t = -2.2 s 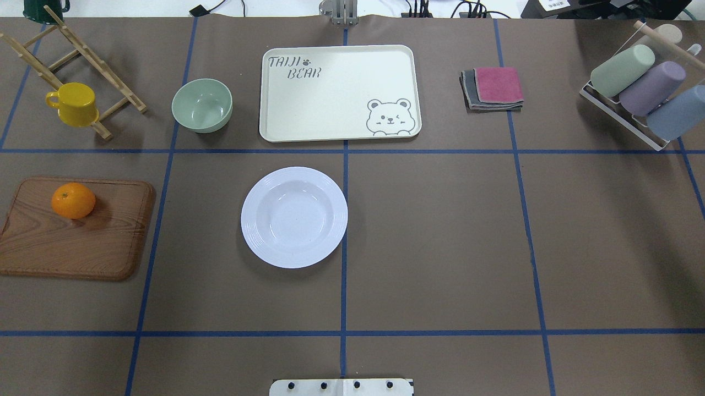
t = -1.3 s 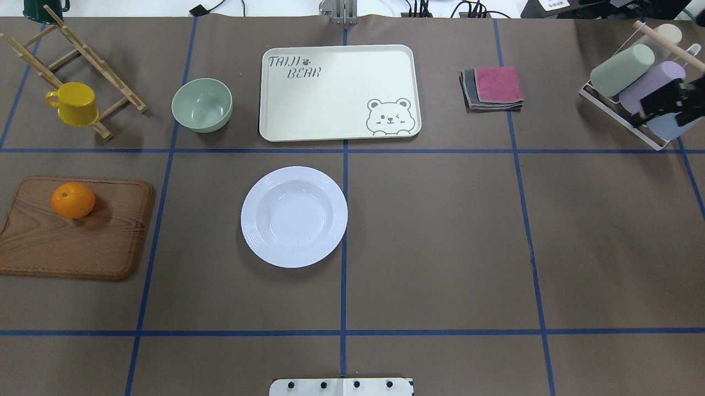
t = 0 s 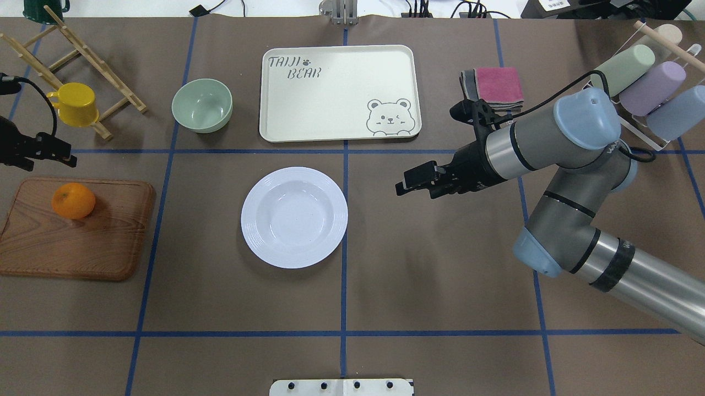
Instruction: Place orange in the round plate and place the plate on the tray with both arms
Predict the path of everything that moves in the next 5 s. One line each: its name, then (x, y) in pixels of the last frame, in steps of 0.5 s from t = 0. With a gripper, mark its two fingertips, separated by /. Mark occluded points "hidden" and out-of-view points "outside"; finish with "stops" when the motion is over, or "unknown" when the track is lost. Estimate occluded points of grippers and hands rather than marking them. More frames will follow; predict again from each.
orange: (73, 200) (73, 200) (74, 202) (76, 204) (75, 205) (81, 204) (107, 189) (179, 181) (270, 203) (288, 208) (297, 199)
robot's left gripper: (31, 165)/(72, 162) (44, 173)/(85, 170) (60, 191)/(100, 188) (53, 198)/(93, 197) (56, 202)/(95, 200) (66, 204)/(99, 202) (99, 182)/(134, 179) (203, 181)/(239, 175) (255, 200)/(292, 196) (255, 194)/(300, 189) (224, 166)/(270, 164)
robot's right gripper: (397, 191)/(429, 194) (385, 197)/(416, 201) (380, 202)/(411, 206) (377, 203)/(409, 207) (377, 203)/(408, 207) (377, 203)/(408, 206) (367, 206)/(397, 210) (343, 207)/(371, 212) (336, 207)/(364, 213) (322, 212)/(350, 217) (319, 214)/(341, 217)

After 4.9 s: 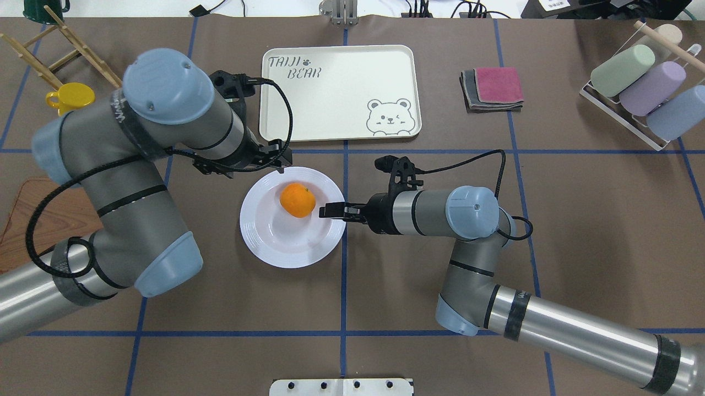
orange: (297, 199) (296, 199) (292, 198) (266, 217) (257, 203) (252, 166) (282, 106) (315, 77) (327, 73) (331, 75) (336, 78)
white round plate: (293, 217) (287, 216) (282, 216) (274, 215) (272, 203) (272, 181) (298, 123) (326, 94) (336, 90) (342, 92) (346, 93)
robot's left gripper: (233, 172)/(279, 168) (203, 154)/(250, 152) (192, 145)/(239, 143) (178, 137)/(225, 136) (172, 134)/(219, 131) (143, 121)/(192, 122) (70, 92)/(120, 101) (38, 78)/(88, 90) (30, 74)/(81, 87) stops
robot's right gripper: (318, 213)/(343, 217) (319, 217)/(340, 220) (310, 216)/(327, 219) (310, 214)/(311, 215) (308, 204)/(309, 204) (310, 180)/(311, 181) (333, 132)/(334, 134) (349, 107)/(350, 109) (359, 107)/(360, 109) (362, 105)/(368, 113) (360, 87)/(388, 112)

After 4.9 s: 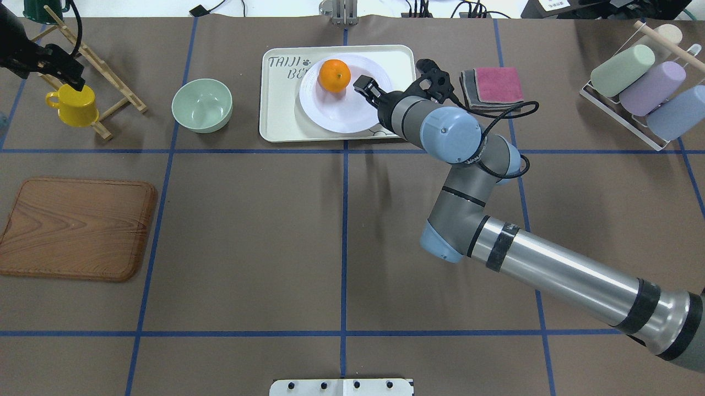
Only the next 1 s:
orange: (334, 76) (344, 87) (355, 97)
robot's left gripper: (28, 73)/(79, 85) (22, 72)/(72, 85) outside/(1, 110)
robot's right gripper: (359, 88)/(382, 112) (390, 107)/(431, 116) (476, 106)/(523, 102)

